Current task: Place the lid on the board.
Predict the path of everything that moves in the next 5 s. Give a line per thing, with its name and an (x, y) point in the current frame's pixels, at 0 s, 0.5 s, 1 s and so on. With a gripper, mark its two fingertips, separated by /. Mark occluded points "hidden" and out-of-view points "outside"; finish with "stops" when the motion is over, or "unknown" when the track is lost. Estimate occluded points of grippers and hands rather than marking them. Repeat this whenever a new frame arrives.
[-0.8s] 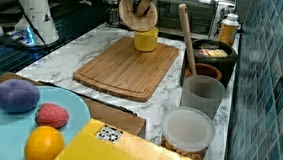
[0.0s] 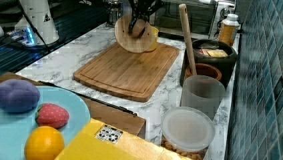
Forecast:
round wooden lid with knob: (135, 33) (123, 46) (111, 59) (107, 66) (111, 69) (114, 72) (115, 74) stops
black robot gripper: (130, 33)/(140, 36) (118, 46)/(128, 49) (105, 59)/(116, 63) (102, 60)/(117, 64) (106, 53)/(126, 57) (109, 45)/(135, 50) (112, 41)/(141, 46) stops

